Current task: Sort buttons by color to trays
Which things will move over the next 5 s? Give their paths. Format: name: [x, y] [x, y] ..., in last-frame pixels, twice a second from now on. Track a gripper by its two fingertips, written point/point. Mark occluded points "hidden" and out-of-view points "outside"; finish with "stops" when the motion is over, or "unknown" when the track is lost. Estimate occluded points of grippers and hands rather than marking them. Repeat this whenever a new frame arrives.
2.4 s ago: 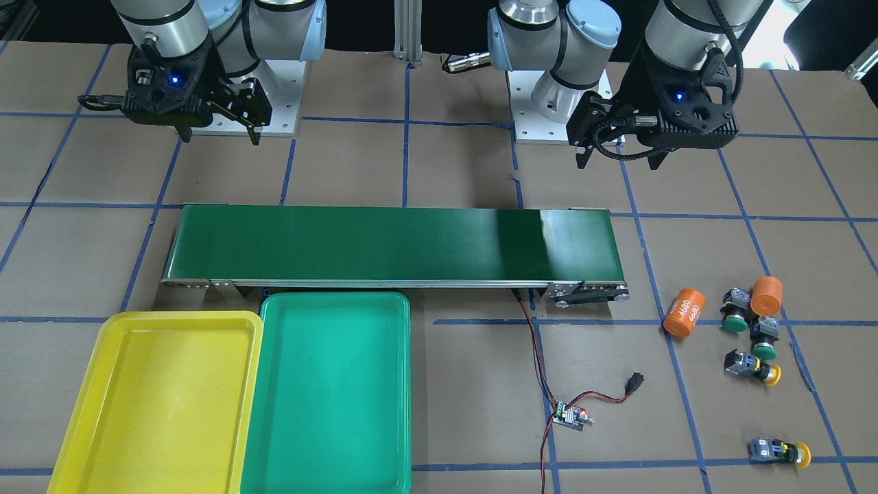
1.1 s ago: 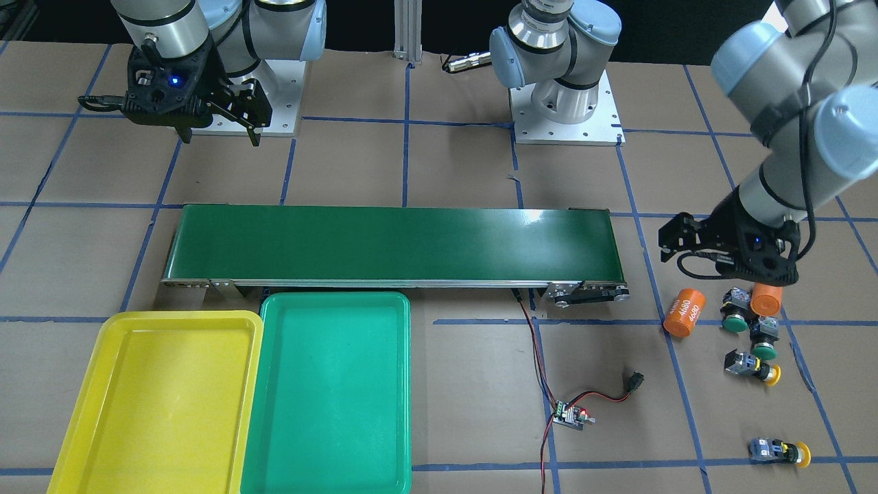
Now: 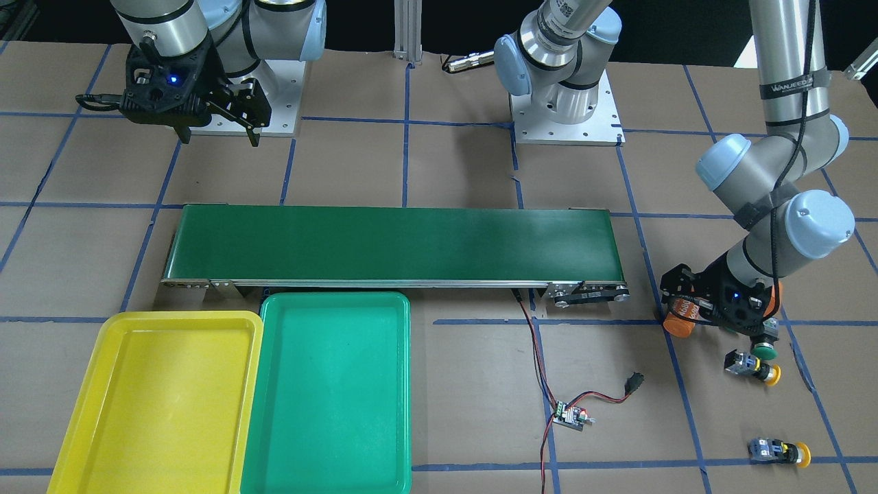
orange cylinder with white numbers: [683, 312] [682, 301] [664, 286] [605, 259] [563, 240] [554, 235] [548, 236] [542, 237] [533, 237] [523, 237] [514, 237]
robot's left gripper: [702, 321]/[660, 302] [691, 319]/[668, 306] [681, 291]/[661, 271] [605, 255]/[592, 234] [578, 251]/[557, 219] [607, 249]/[571, 212] [737, 297]/[687, 266] [802, 352]/[750, 326] [793, 361]/[743, 341] [781, 364]/[732, 347] [769, 370]/[723, 354]

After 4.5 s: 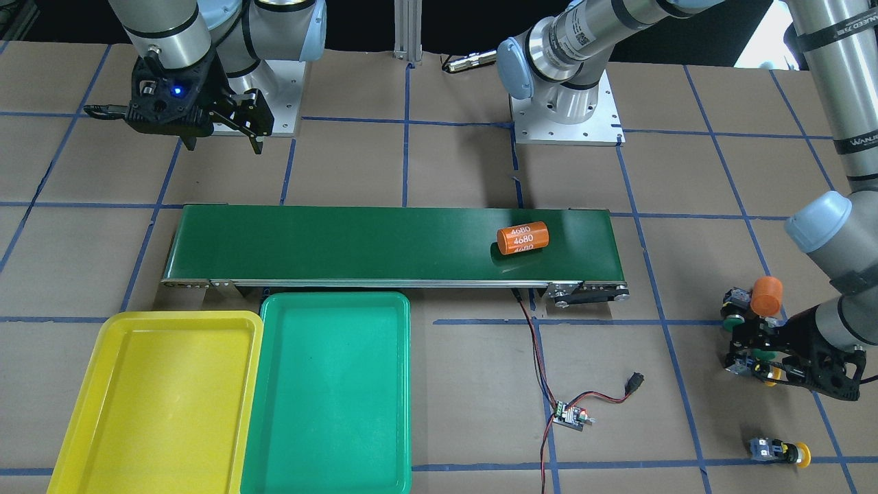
orange cylinder with white numbers: [523, 237] [513, 237] [505, 237] [496, 237] [488, 237] [478, 237] [469, 237] [458, 237] [448, 237] [439, 237] [430, 237]
yellow push button: [752, 366] [752, 366] [752, 366] [752, 366] [750, 365] [735, 343] [713, 314] [633, 280] [552, 246] [528, 236] [519, 234]
robot's left gripper: [780, 364]/[732, 347] [768, 370]/[723, 355] [769, 376]/[722, 360] [774, 377]/[726, 360] [770, 376]/[722, 360] [754, 372]/[712, 358] [710, 294]/[668, 288] [589, 245]/[547, 242] [562, 245]/[518, 243] [585, 250]/[536, 250] [741, 334]/[686, 327]

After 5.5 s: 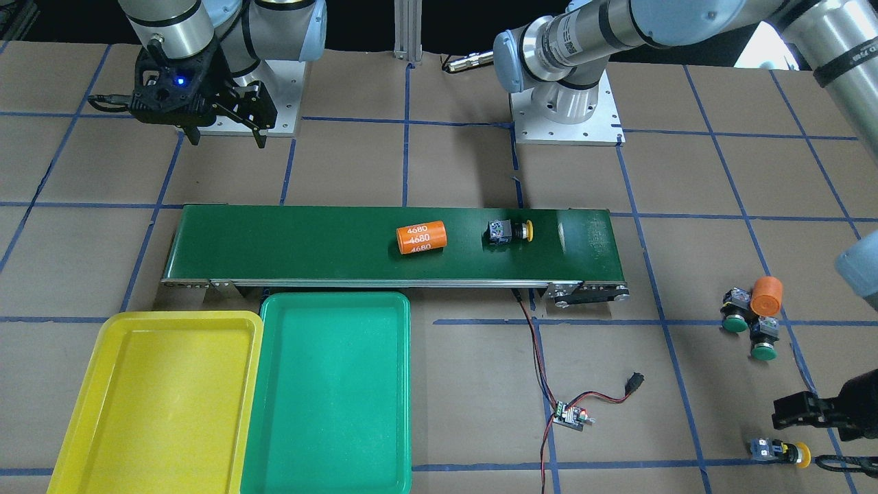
orange cylinder with white numbers: [421, 237] [413, 237] [404, 237] [393, 237] [381, 237] [370, 237] [362, 237] [352, 237] [341, 237] [331, 236] [321, 236]
yellow push button: [509, 231] [501, 231] [494, 232] [482, 232] [471, 232] [461, 232] [452, 232] [443, 231] [433, 231] [423, 231] [413, 231]
yellow push button: [779, 451] [779, 451] [779, 451] [756, 416] [733, 382] [677, 328] [589, 256] [573, 254] [556, 252] [540, 250] [530, 250]
robot's left gripper: [837, 441]/[777, 430] [823, 470]/[766, 456] [807, 464]/[753, 449] [797, 453]/[747, 439] [772, 419]/[730, 408] [678, 312]/[639, 305] [596, 256]/[558, 250] [571, 253]/[535, 248] [572, 252]/[528, 248] [660, 287]/[609, 286] [773, 330]/[723, 325]
robot's right gripper: [260, 143]/[200, 140] [257, 142]/[196, 138] [259, 144]/[198, 140] [261, 143]/[201, 140] [278, 142]/[220, 142] [278, 143]/[220, 143] [272, 143]/[213, 141] [258, 142]/[198, 137] [262, 137]/[201, 134] stops

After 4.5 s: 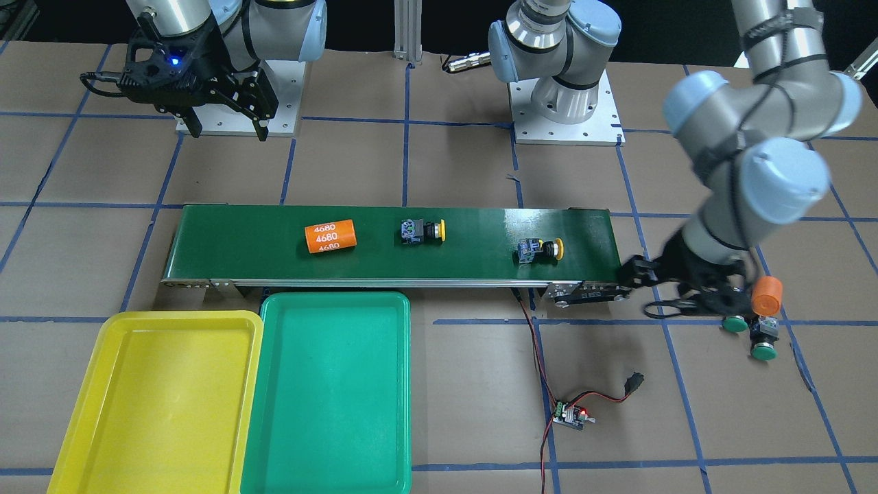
orange cylinder with white numbers: [331, 236] [320, 236] [309, 236] [299, 236] [288, 236] [275, 236] [264, 235] [252, 235] [242, 235] [232, 235] [220, 235]
yellow push button: [423, 231] [412, 231] [402, 231] [392, 231] [382, 231] [370, 230] [359, 230] [348, 229] [339, 229] [330, 229] [318, 229]
yellow push button: [539, 250] [529, 250] [519, 250] [509, 250] [500, 250] [488, 250] [477, 250] [466, 250] [457, 250] [448, 250] [436, 250]
green push button: [764, 338] [764, 338] [764, 338] [764, 339] [755, 340] [718, 330] [643, 290] [567, 251] [533, 236] [522, 236] [510, 236]
robot's left gripper: [670, 290]/[618, 290] [777, 333]/[727, 327] [792, 347]/[744, 338] [779, 350]/[744, 342] [769, 349]/[752, 344] [716, 340]/[697, 337] [595, 275]/[577, 274] [554, 232]/[537, 233] [579, 247]/[534, 250] [664, 249]/[610, 252] [758, 267]/[706, 259]
robot's right gripper: [262, 138]/[202, 134] [265, 135]/[205, 129] [268, 128]/[209, 124] [268, 128]/[209, 124] [270, 119]/[212, 115] [266, 119]/[209, 114] [263, 133]/[218, 111] [261, 155]/[231, 123] [264, 185]/[247, 148] [276, 211]/[263, 173] [283, 224]/[269, 184]

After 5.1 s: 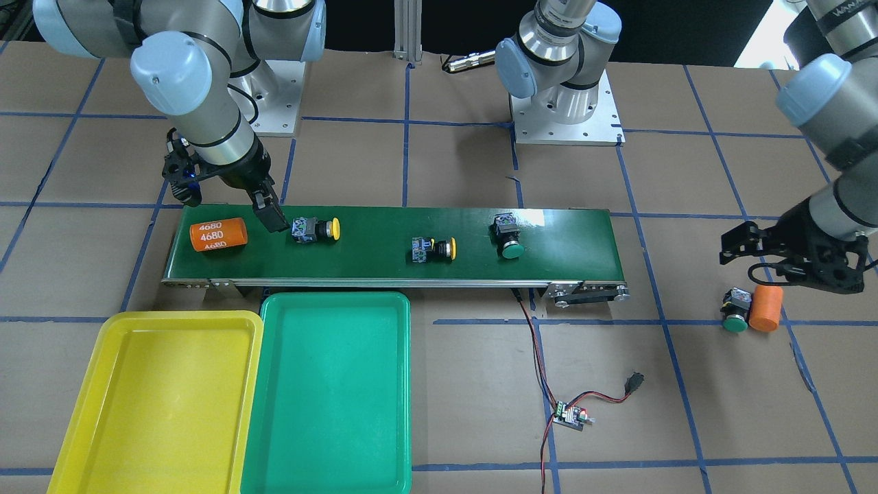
orange cylinder with white numbers: [218, 235] [208, 235] [197, 235] [185, 236] [173, 237] hidden hidden hidden hidden [112, 290] [112, 290]
yellow push button: [316, 229] [307, 229] [296, 229] [284, 233] [272, 238] [239, 278] [199, 327] [183, 344] [166, 360] [154, 373] [154, 373]
yellow push button: [434, 250] [424, 250] [412, 250] [401, 249] [391, 249] [382, 248] [374, 248] [363, 248] [352, 248] [341, 248] [332, 248]
green push button: [508, 236] [499, 236] [489, 236] [478, 236] [468, 236] [459, 236] [451, 236] [441, 236] [431, 236] [421, 236] [411, 235]
plain orange cylinder: [766, 307] [766, 307] [766, 307] [771, 303] [779, 297] [711, 273] [623, 245] [593, 240] [563, 235] [537, 231] [529, 233]
robot's left gripper: [771, 271]/[720, 260] [809, 302]/[760, 283] [794, 322]/[748, 299] [780, 318]/[754, 304] [792, 311]/[766, 296] [713, 277]/[690, 257] [603, 248]/[588, 226] [566, 247]/[555, 225] [588, 255]/[562, 218] [703, 284]/[656, 253] [764, 316]/[717, 287]
robot's right gripper: [284, 226]/[270, 186] [286, 235]/[272, 195] [289, 240]/[275, 201] [290, 240]/[277, 207] [278, 241]/[271, 224] [250, 293]/[243, 275] [170, 359]/[163, 340] [147, 380]/[135, 347] [156, 345]/[135, 301] [215, 252]/[188, 212] [256, 237]/[229, 198]

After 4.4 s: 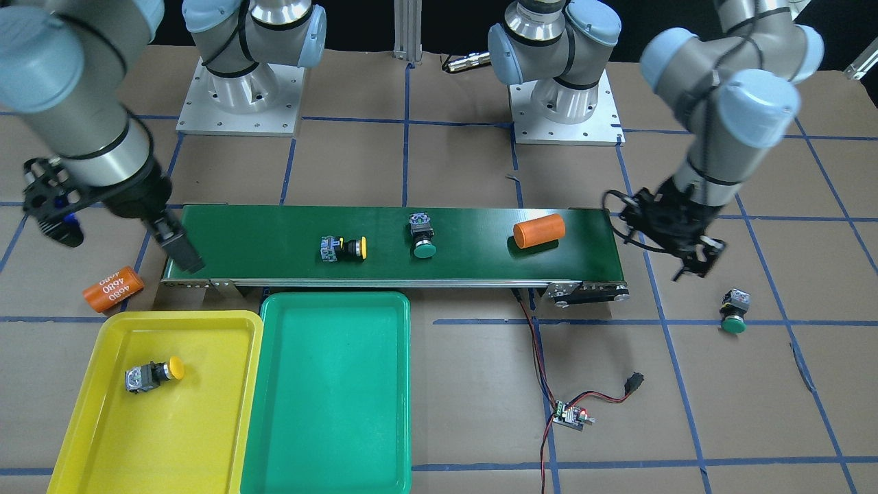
yellow push button: [343, 248] [334, 248] [324, 248] [315, 248] [306, 248] [298, 248] [290, 249] [274, 253] [230, 310] [205, 348] [202, 362]
green push button: [423, 236] [413, 236] [404, 235] [395, 235] [385, 235] [377, 235] [368, 235] [355, 235] [345, 235] [335, 235] [326, 235]
plain orange cylinder: [539, 231] [531, 233] [523, 235] [515, 237] [506, 238] [498, 239] [490, 239] [478, 239] [468, 239] [459, 239] [449, 239]
green push button: [734, 312] [734, 312] [734, 312] [734, 312] [722, 306] [664, 282] [592, 252] [547, 240] [534, 239] [525, 239] [515, 239]
robot's left gripper: [673, 276]/[630, 243] [761, 312]/[714, 283] [763, 318]/[719, 296] [744, 314]/[712, 301] [732, 309]/[712, 302] [652, 270]/[630, 267] [566, 237]/[545, 236] [555, 231]/[531, 230] [596, 230]/[543, 230] [640, 179]/[577, 178] [652, 165]/[585, 163]
robot's right gripper: [197, 268]/[171, 226] [249, 238]/[222, 199] [274, 240]/[251, 201] [288, 251]/[267, 213] [290, 255]/[270, 218] [290, 259]/[269, 221] [286, 267]/[269, 236] [272, 264]/[265, 250] [232, 309]/[224, 294] [195, 364]/[185, 348] [192, 344]/[166, 306]

